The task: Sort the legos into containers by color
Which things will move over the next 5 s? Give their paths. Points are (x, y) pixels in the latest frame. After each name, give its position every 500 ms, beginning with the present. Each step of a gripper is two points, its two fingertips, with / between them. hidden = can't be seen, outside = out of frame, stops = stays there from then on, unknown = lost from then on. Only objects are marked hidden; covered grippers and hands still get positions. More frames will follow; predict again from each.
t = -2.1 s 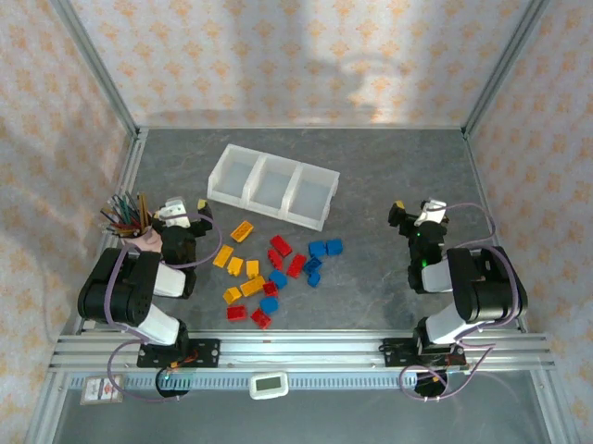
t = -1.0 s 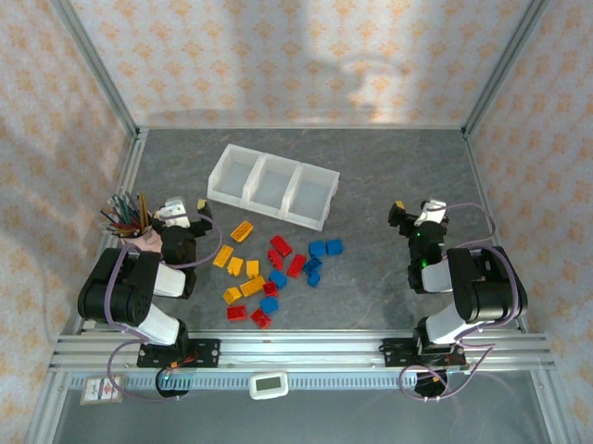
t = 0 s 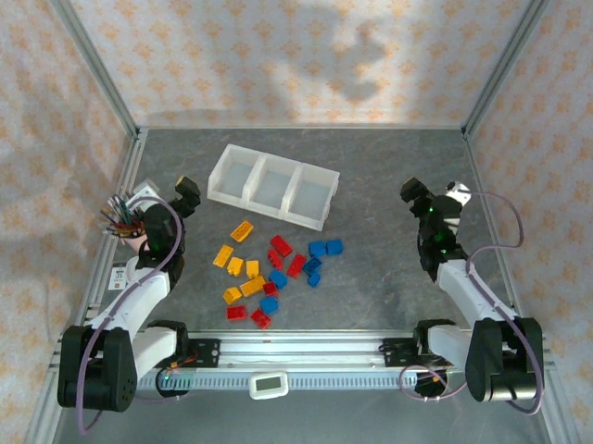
red lego brick: (275, 258) (275, 258) (275, 258) (275, 258) (275, 258) (276, 260) (261, 238) (246, 216) (233, 166) (245, 170) hidden
robot's left gripper: (156, 198)/(182, 179) (200, 213)/(225, 197) (250, 237)/(278, 227) (262, 251)/(287, 248) (265, 255)/(284, 254) (273, 253)/(284, 253) (273, 251)/(279, 251) (250, 216)/(256, 215) (229, 157)/(234, 155) (230, 161)/(244, 158) (235, 178)/(256, 173)
robot's right gripper: (416, 181)/(440, 201) (374, 190)/(399, 204) (329, 224)/(358, 229) (323, 235)/(350, 241) (322, 235)/(350, 241) (322, 235)/(350, 242) (323, 236)/(350, 242) (312, 217)/(340, 223) (302, 202)/(329, 208) (301, 197)/(329, 203) (308, 209)/(336, 213)

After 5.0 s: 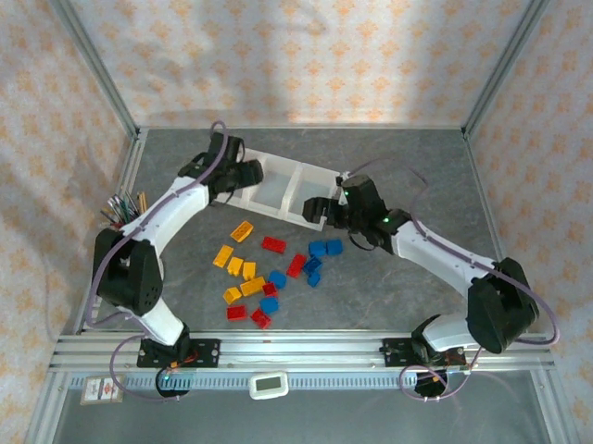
red lego brick: (273, 244) (273, 244) (273, 244) (273, 244) hidden hidden hidden hidden hidden (239, 181) hidden
robot's left gripper: (235, 177)/(256, 172) (254, 226)/(284, 224) (257, 238)/(287, 238) (263, 241)/(287, 242) (265, 241)/(284, 242) (258, 223)/(278, 223) (215, 169)/(232, 159) (217, 162)/(230, 151) (223, 160)/(241, 146) (219, 152)/(242, 138) (239, 203)/(266, 194)
robot's right gripper: (307, 209)/(336, 212) (315, 237)/(342, 240) (315, 234)/(341, 238) (315, 234)/(342, 238) (315, 234)/(341, 237) (306, 212)/(334, 215) (295, 203)/(322, 207) (291, 200)/(319, 204) (291, 201)/(318, 204) (292, 201)/(319, 204) (319, 223)/(346, 226)

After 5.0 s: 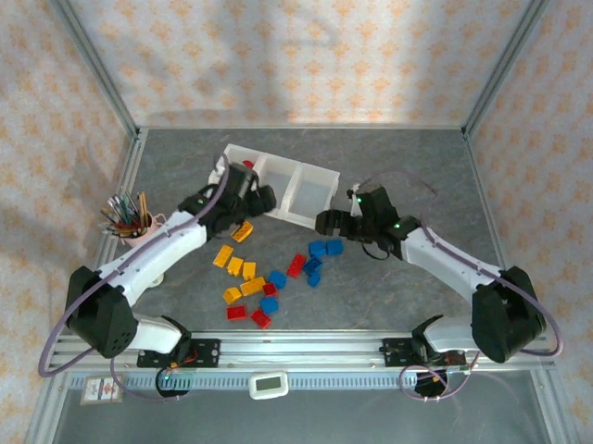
red lego brick: (296, 265) (296, 265) (296, 265) (295, 265) (295, 265) (293, 265) (273, 232) (253, 198) (244, 176) (243, 168) hidden
robot's left gripper: (240, 204)/(267, 196) (270, 247)/(296, 246) (281, 256)/(303, 258) (284, 254)/(304, 257) (281, 256)/(300, 257) (283, 259)/(297, 259) (284, 257)/(293, 256) (257, 206)/(265, 203) (229, 155)/(236, 152) (222, 158)/(240, 153) (242, 195)/(264, 191)
robot's right gripper: (319, 223)/(347, 227) (335, 248)/(362, 255) (335, 248)/(362, 255) (335, 248)/(362, 255) (335, 248)/(362, 255) (334, 247)/(361, 254) (333, 243)/(360, 250) (322, 228)/(349, 234) (308, 204)/(334, 211) (306, 202)/(332, 208) (307, 219)/(334, 223)

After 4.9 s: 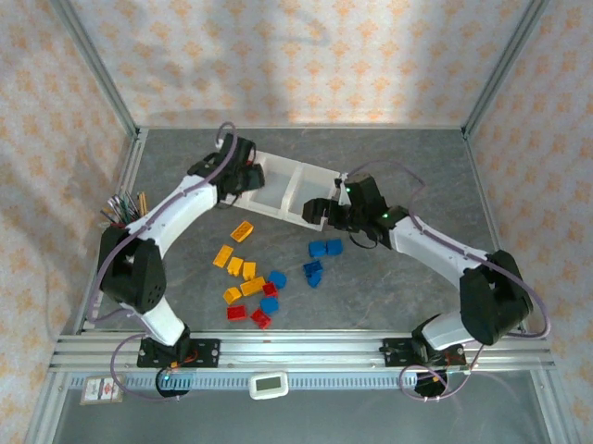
small red lego brick: (270, 290) (270, 290) (270, 290) (270, 290) hidden hidden hidden (241, 167) (232, 172) stops
robot's left gripper: (234, 181)/(255, 176) (261, 237)/(284, 236) (252, 278)/(276, 276) (258, 285)/(279, 280) (264, 288)/(278, 285) (268, 276)/(278, 274) (236, 188)/(245, 184) (226, 162)/(236, 158) (219, 156)/(237, 150) (205, 211)/(228, 202) (206, 281)/(230, 271)
robot's right gripper: (306, 212)/(332, 217) (319, 249)/(345, 251) (321, 261)/(347, 263) (320, 264)/(346, 265) (321, 265)/(346, 266) (319, 259)/(345, 260) (306, 227)/(331, 229) (299, 214)/(325, 218) (298, 214)/(324, 217) (287, 239)/(314, 236) (278, 276)/(303, 268)

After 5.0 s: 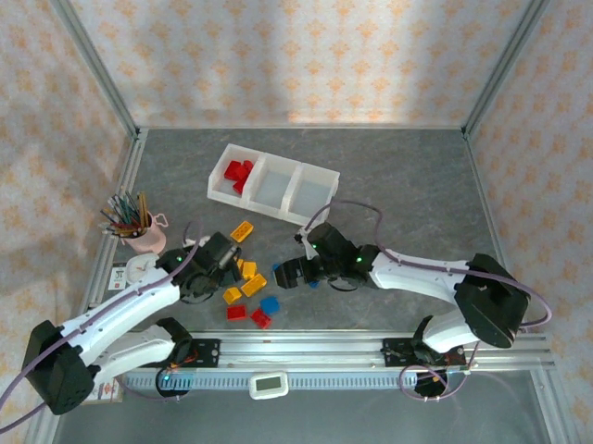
red lego brick: (236, 313) (236, 313) (236, 313) hidden hidden hidden (237, 166) stops
robot's left gripper: (206, 282)/(230, 272) (217, 310)/(246, 302) (225, 314)/(249, 307) (231, 312)/(245, 307) (227, 240)/(240, 233) (221, 164)/(232, 158) (221, 162)/(237, 155) (224, 207)/(245, 199) (241, 279)/(265, 272) (241, 317)/(268, 309) (252, 320)/(276, 312)
robot's right gripper: (278, 276)/(303, 268) (279, 277)/(305, 269) (279, 277)/(305, 270) (279, 277)/(305, 269) (284, 238)/(310, 237) (292, 213)/(319, 215) (290, 208)/(318, 209) (291, 230)/(320, 227) (303, 276)/(329, 269) (306, 278)/(332, 273) (307, 275)/(334, 270)

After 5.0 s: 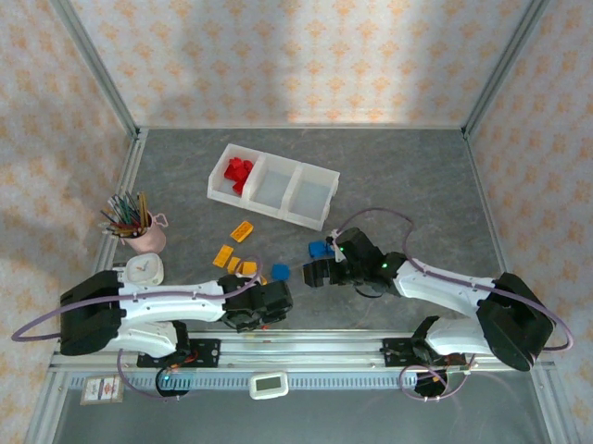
red lego brick: (260, 318) (264, 319) (265, 290) (265, 268) hidden (243, 174) stops
robot's left gripper: (252, 320)/(276, 312) (257, 316)/(273, 312) (261, 308)/(271, 305) (241, 219)/(251, 215) (231, 164)/(239, 161) (223, 166)/(243, 159) (249, 218)/(274, 216) (261, 253)/(287, 254) (270, 264)/(292, 267) (275, 266)/(288, 266) (264, 204)/(276, 202)
robot's right gripper: (307, 275)/(334, 271) (308, 271)/(335, 268) (309, 264)/(335, 262) (299, 227)/(326, 227) (292, 205)/(319, 208) (294, 208)/(323, 210) (307, 234)/(335, 236) (317, 250)/(345, 252) (318, 252)/(345, 253) (317, 251)/(345, 253) (314, 221)/(341, 225)

